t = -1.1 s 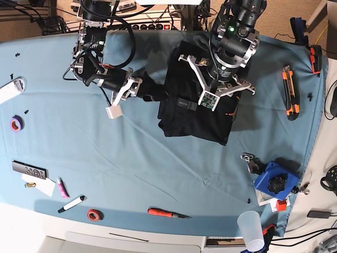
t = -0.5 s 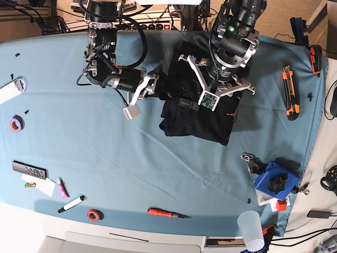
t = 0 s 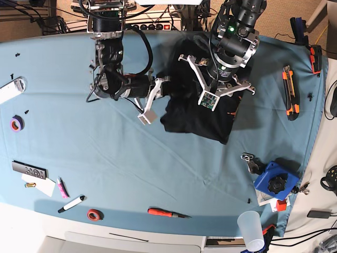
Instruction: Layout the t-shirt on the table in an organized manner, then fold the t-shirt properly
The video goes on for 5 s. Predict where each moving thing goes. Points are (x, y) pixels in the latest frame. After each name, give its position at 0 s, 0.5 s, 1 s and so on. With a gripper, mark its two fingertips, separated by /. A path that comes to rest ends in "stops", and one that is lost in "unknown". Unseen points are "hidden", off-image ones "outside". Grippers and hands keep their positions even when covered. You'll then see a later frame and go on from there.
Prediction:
black t-shirt: (205, 91) (156, 98) (107, 105) (128, 122) (151, 128) (148, 129) stops
robot's left gripper: (207, 101)/(198, 97) (206, 103)/(197, 99) (206, 103)/(197, 99) (206, 103)/(197, 99) (206, 104)/(197, 100) (206, 104)/(197, 100) (178, 114)/(178, 113) (170, 133)/(170, 133) (157, 110)/(156, 110) (169, 124)/(168, 123) (238, 103)/(237, 103)
robot's right gripper: (186, 83)/(184, 83) (142, 94)/(141, 96) (85, 112)/(83, 114) (117, 144)/(116, 147) (148, 150)/(147, 153) (144, 179)/(141, 185) (123, 161)/(123, 161) (126, 138)/(125, 138) (135, 118)/(135, 118) (119, 130)/(119, 130) (91, 92)/(91, 92)

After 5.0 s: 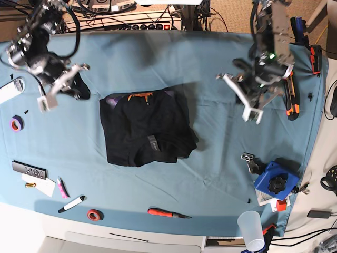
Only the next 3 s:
robot's left gripper: (238, 103)/(237, 103) (266, 44)/(266, 44) outside outside outside outside (246, 4)/(246, 4)
robot's right gripper: (91, 92)/(91, 92) (94, 47)/(94, 47) (94, 11)/(93, 12) outside outside outside (120, 2)/(119, 2)

